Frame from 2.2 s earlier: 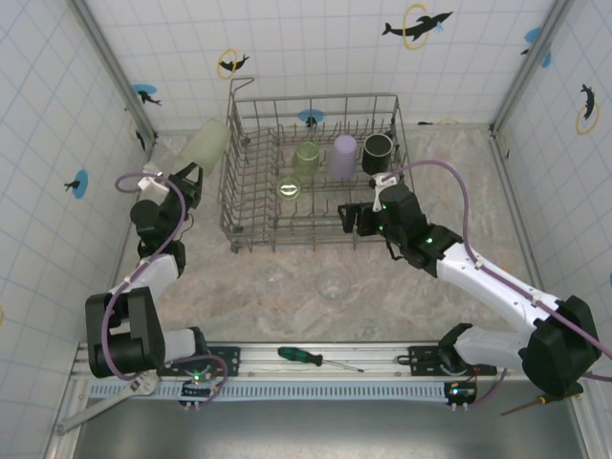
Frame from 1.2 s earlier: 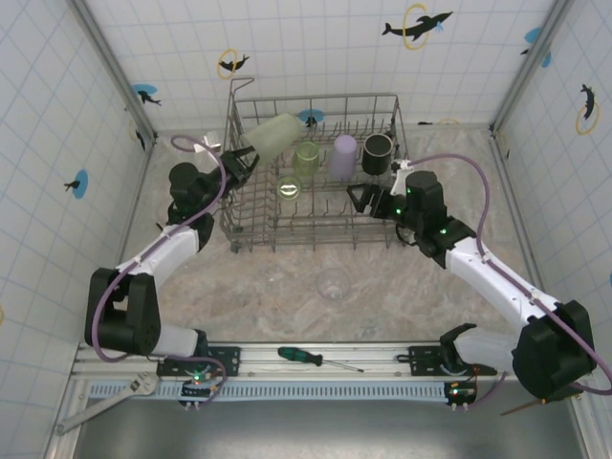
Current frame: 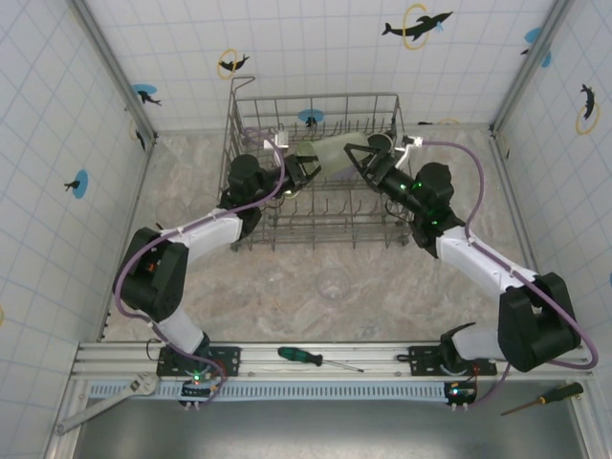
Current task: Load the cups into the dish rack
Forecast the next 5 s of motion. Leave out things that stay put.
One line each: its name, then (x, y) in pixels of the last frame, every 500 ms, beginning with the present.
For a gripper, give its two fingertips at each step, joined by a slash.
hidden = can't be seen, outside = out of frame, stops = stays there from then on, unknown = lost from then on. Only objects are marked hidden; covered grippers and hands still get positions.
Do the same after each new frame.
pale green cup: (339, 153) (346, 157) (350, 157) (362, 153) (358, 152) (346, 157) (343, 162) (341, 166) (338, 172) (334, 178) (333, 183)
robot's left gripper: (327, 161)/(328, 160) (336, 165)/(336, 164) (337, 165)/(338, 165) (336, 168)/(342, 162) (301, 156)/(319, 149) (253, 149)/(278, 141) (238, 156)/(266, 151) (233, 157)/(262, 151) stops
robot's right gripper: (348, 146)/(355, 158) (356, 139)/(358, 153) (361, 141)/(361, 152) (373, 137)/(377, 148) (366, 135)/(378, 143) (341, 140)/(362, 142) (330, 154)/(352, 153) (330, 153)/(353, 151) (325, 158)/(347, 155) (321, 168)/(342, 163) (316, 169)/(343, 162)

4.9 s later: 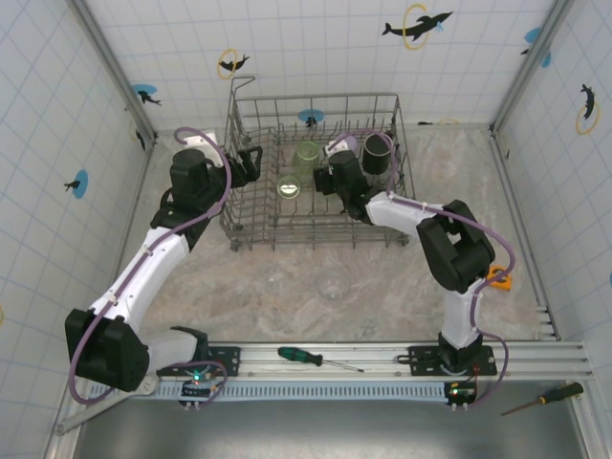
robot's left gripper: (231, 155)/(260, 149) (231, 155)/(260, 149) (230, 155)/(258, 149) (223, 154)/(254, 147) (243, 168)/(275, 164) (271, 195)/(306, 197) (298, 219)/(333, 231) (301, 254)/(327, 266) (309, 273)/(329, 283) (315, 275)/(327, 281) (325, 277)/(327, 277)
robot's right gripper: (317, 169)/(342, 162) (310, 174)/(341, 165) (316, 164)/(350, 157) (337, 172)/(372, 169) (351, 194)/(387, 192) (359, 206)/(394, 205) (369, 215)/(403, 216) (371, 215)/(405, 217) (371, 217)/(406, 220) (371, 219)/(406, 221) (374, 222)/(408, 224)

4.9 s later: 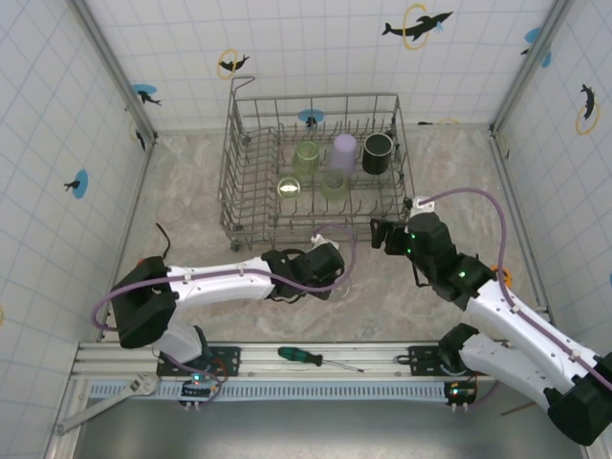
clear glass tumbler: (336, 283) (337, 281) (339, 276) (342, 266) (348, 251) (348, 230) (335, 201) (325, 184) (318, 176) (322, 174) (329, 173)
robot's left gripper: (323, 278)/(323, 279) (323, 277)/(325, 278) (326, 271)/(328, 272) (333, 251)/(334, 251) (335, 242)/(337, 243) (339, 221)/(340, 221) (321, 192)/(323, 192) (309, 179)/(311, 179) (303, 173)/(304, 173) (309, 166)/(310, 166) (318, 168)/(319, 168)
robot's right gripper: (373, 221)/(407, 224) (374, 222)/(408, 225) (375, 222)/(409, 225) (374, 224)/(407, 227) (374, 224)/(407, 228) (382, 219)/(414, 224) (379, 215)/(408, 221) (369, 203)/(392, 212) (362, 179)/(378, 190) (356, 164)/(364, 179) (350, 158)/(353, 174)

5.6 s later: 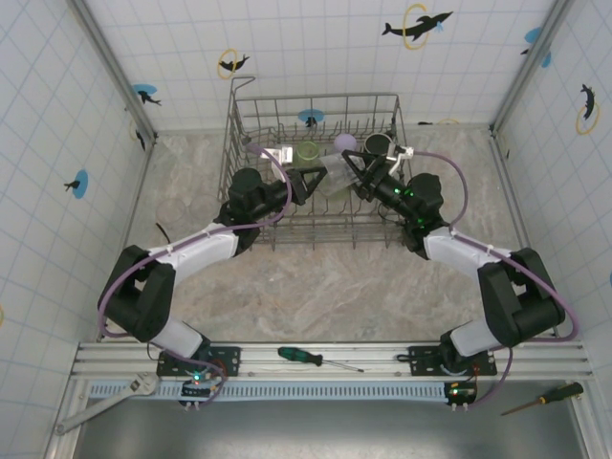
clear glass tumbler: (338, 172) (337, 173) (336, 174) (331, 168) (318, 169) (296, 169) (278, 172) (267, 179) (260, 188) (254, 196) (248, 205)
robot's left gripper: (325, 170)/(326, 171) (326, 170)/(329, 171) (306, 169)/(321, 170) (281, 165)/(309, 165) (256, 148)/(291, 150) (208, 152)/(243, 148) (190, 158)/(226, 150) (184, 160)/(220, 152) stops
robot's right gripper: (345, 152)/(343, 166) (345, 151)/(344, 163) (342, 155)/(343, 166) (338, 150)/(341, 160) (323, 147)/(331, 155) (297, 150)/(311, 154) (268, 165)/(286, 160) (254, 177)/(271, 166) (243, 183)/(258, 169) (234, 199)/(246, 182) (234, 207)/(245, 191)

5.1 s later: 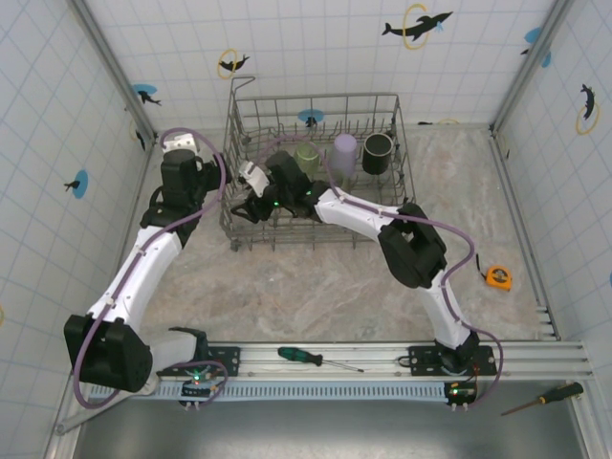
clear glass tumbler: (247, 207) (244, 219) (242, 224) stops
robot's left gripper: (185, 165)/(220, 156) (186, 165)/(221, 155) (187, 165)/(221, 155) (188, 166)/(223, 156) (189, 166)/(223, 156) (188, 166)/(222, 156) (180, 167)/(213, 154) (167, 171)/(198, 152) (167, 190)/(194, 167) (170, 202)/(196, 178) (179, 220)/(202, 197)
robot's right gripper: (233, 210)/(244, 194) (233, 221)/(244, 204) (232, 225)/(243, 204) (233, 228)/(250, 201) (231, 222)/(248, 195) (229, 218)/(247, 190) (244, 215)/(265, 185) (268, 222)/(293, 192) (306, 229)/(337, 204) (324, 234)/(357, 212) (333, 236)/(366, 217)

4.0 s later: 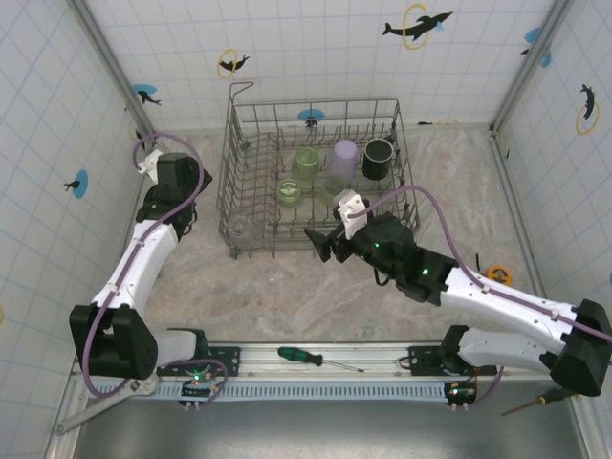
clear glass tumbler: hidden hidden hidden hidden (202, 209) (204, 208) (203, 203) (197, 190) (192, 178) (201, 168) (219, 161)
robot's left gripper: (167, 190)/(194, 167) (170, 203)/(196, 178) (180, 219)/(202, 197) (189, 222)/(207, 202) (196, 225)/(206, 213) (201, 219)/(202, 219) (197, 216)/(198, 215) (189, 201)/(190, 200) (183, 191)/(183, 190) (189, 174)/(190, 173) (201, 161)/(202, 160)
robot's right gripper: (307, 229)/(337, 204) (324, 234)/(357, 212) (333, 236)/(366, 217) (339, 233)/(372, 218) (339, 232)/(373, 217) (339, 233)/(373, 218) (336, 235)/(369, 220) (334, 236)/(367, 220) (328, 236)/(361, 221) (323, 241)/(355, 226) (314, 238)/(346, 222)

